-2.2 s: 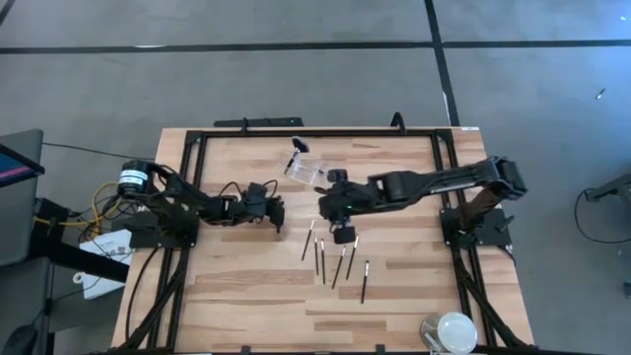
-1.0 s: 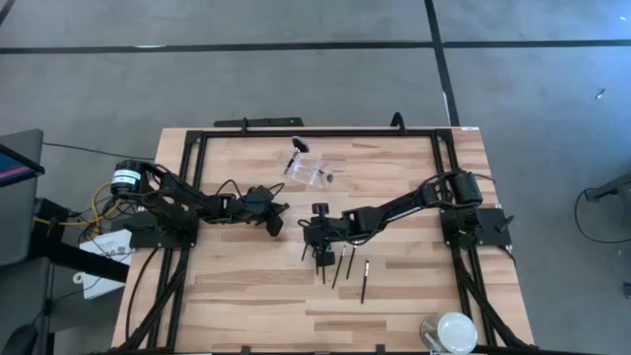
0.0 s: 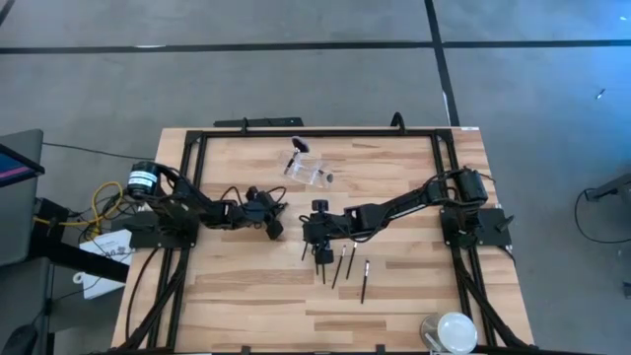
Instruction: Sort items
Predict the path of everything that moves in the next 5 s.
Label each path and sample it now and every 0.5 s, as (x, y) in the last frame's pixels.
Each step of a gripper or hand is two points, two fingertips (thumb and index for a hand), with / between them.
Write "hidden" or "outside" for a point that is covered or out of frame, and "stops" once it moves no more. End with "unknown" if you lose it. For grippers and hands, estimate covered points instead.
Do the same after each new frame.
thin black makeup brush: (274, 209) (264, 203) (259, 201) (259, 204) (260, 204) (260, 203) (261, 202) (264, 201) (277, 186) (292, 171) (299, 165)
robot's left gripper: (280, 208)/(281, 209) (285, 207)/(285, 208) (264, 202)/(264, 203) (269, 206)/(268, 208) (267, 204)/(266, 206) (269, 202)/(269, 204) (272, 200)/(272, 202) (274, 198)/(274, 202) stops
robot's right gripper: (303, 240)/(303, 229) (297, 234)/(297, 223) (301, 222)/(301, 212) (266, 219)/(265, 209) (256, 218)/(254, 207) (254, 216)/(253, 205) (254, 211)/(254, 206) (257, 207)/(257, 205) (287, 166)/(288, 164) (295, 159)/(297, 158) (296, 161)/(299, 156)

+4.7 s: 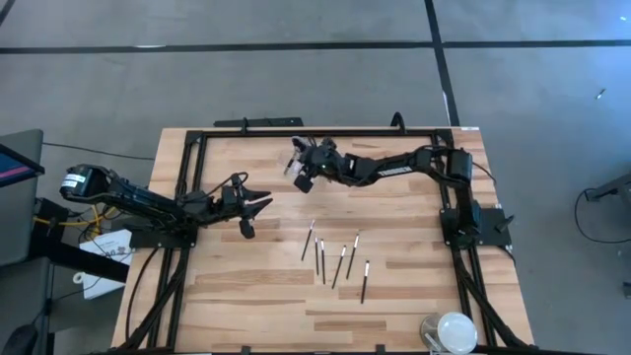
thin black makeup brush: (308, 241) (308, 241) (308, 241) (308, 241) (308, 241) (306, 235) (298, 227) (287, 224) stops
robot's left gripper: (272, 194)/(273, 199) (272, 195)/(273, 200) (291, 216)/(292, 223) (308, 221)/(311, 228) (310, 226)/(313, 232) (308, 221)/(311, 227) (303, 222)/(303, 224) (288, 217)/(291, 224) (290, 225)/(290, 226) stops
robot's right gripper: (298, 160)/(299, 158) (295, 162)/(300, 155) (301, 172)/(305, 163) (305, 198)/(308, 188) (306, 205)/(309, 195) (307, 205)/(309, 196) (310, 206)/(312, 197) (310, 208)/(313, 198) (314, 214)/(316, 205) (301, 229)/(302, 221) (294, 222)/(296, 212)

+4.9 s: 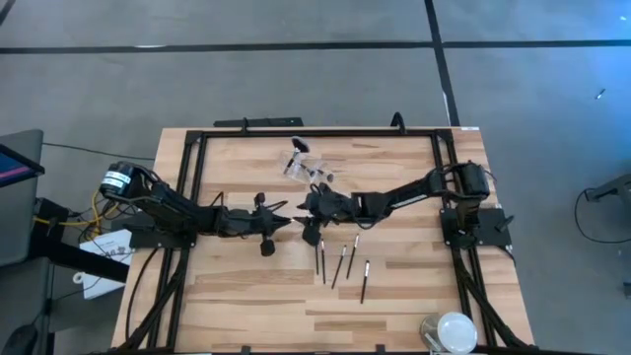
thin black makeup brush: (289, 221) (290, 222) (292, 223) (293, 223) (304, 211) (313, 191) (317, 174) stops
person's hand: outside outside outside outside outside outside outside outside outside (601, 283)/(596, 292) (544, 158)/(540, 169)
robot's right gripper: (293, 219)/(296, 209) (294, 224)/(296, 214) (295, 223)/(295, 218) (295, 224)/(295, 224) (303, 219)/(303, 219) (333, 174)/(333, 173) (336, 174)/(336, 174) (334, 175)/(335, 167) (350, 208)/(354, 199) (371, 248)/(376, 240) (371, 254)/(380, 249)

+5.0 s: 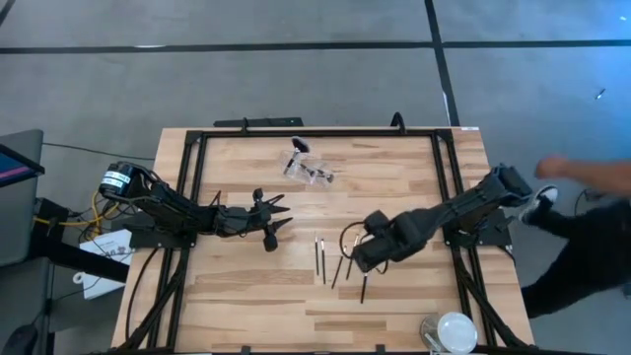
black brush with silver ferrule: (365, 282) (365, 282) (367, 282) (366, 275) (355, 258) (343, 242) (340, 240) (338, 241) (336, 243) (328, 195) (308, 195)
person's hand: (542, 162)/(537, 173) (571, 111)/(572, 119) (595, 72)/(599, 77) (603, 58)/(606, 63) outside outside outside outside outside (617, 117)/(620, 127) outside
robot's left gripper: (290, 210)/(293, 218) (291, 209)/(293, 217) (291, 206)/(293, 214) (290, 205)/(293, 213) (291, 205)/(293, 213) (291, 205)/(293, 213) (291, 207)/(293, 214) (291, 207)/(293, 215) (291, 207)/(293, 214) (291, 202)/(294, 209) (303, 192)/(304, 199)
robot's right gripper: (374, 249)/(382, 244) (365, 272)/(373, 269) (363, 274)/(370, 271) (362, 270)/(363, 269) (345, 223)/(346, 223) (332, 202)/(333, 201) (334, 234)/(339, 228) (339, 244)/(344, 239) (325, 218)/(325, 218) (332, 182)/(333, 181) (307, 199)/(307, 198)

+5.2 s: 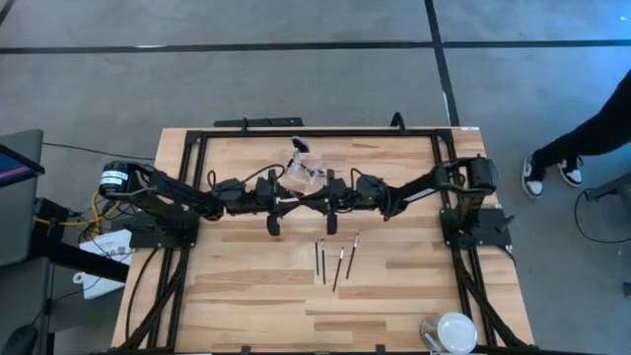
black brush with silver ferrule: (299, 199) (297, 198) (298, 184) (299, 167) (303, 168) (306, 170) stops
thin black makeup brush: (352, 256) (352, 256) (352, 256) (352, 256) (352, 256) (352, 256) (352, 256) (352, 256) (351, 253) (349, 243) (347, 234)
robot's left gripper: (304, 194)/(304, 201) (304, 197)/(304, 198) (302, 187)/(303, 188) (297, 156)/(298, 157) (299, 162)/(300, 164) (298, 159)/(301, 165) (309, 183)/(311, 191) (313, 201)/(314, 209) stops
robot's right gripper: (300, 201)/(300, 200) (299, 202)/(299, 200) (307, 195)/(308, 191) (316, 188)/(318, 182) (315, 188)/(318, 182) (314, 204)/(317, 196) (335, 251)/(341, 244) (349, 248)/(358, 244) (348, 241)/(356, 237) (349, 235)/(350, 235) (343, 227)/(343, 227)

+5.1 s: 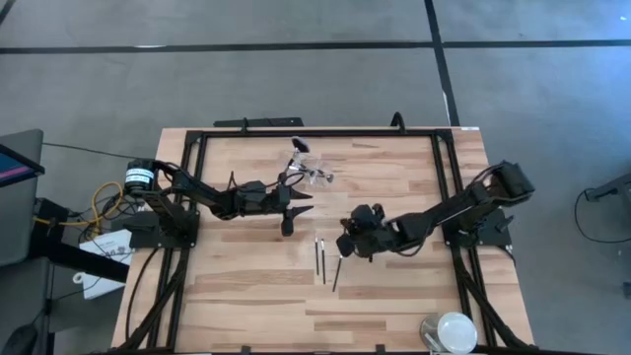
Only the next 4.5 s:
thin black makeup brush: (347, 232) (322, 170) (316, 152) (314, 160) (317, 164) stops
robot's right gripper: (341, 221)/(341, 221) (318, 163)/(318, 163) (313, 143)/(313, 143) (307, 149)/(308, 147) (301, 159)/(305, 151) (321, 220)/(322, 211) (334, 256)/(338, 249) (339, 251)/(344, 247) (334, 249)/(339, 246) (334, 250)/(334, 250)

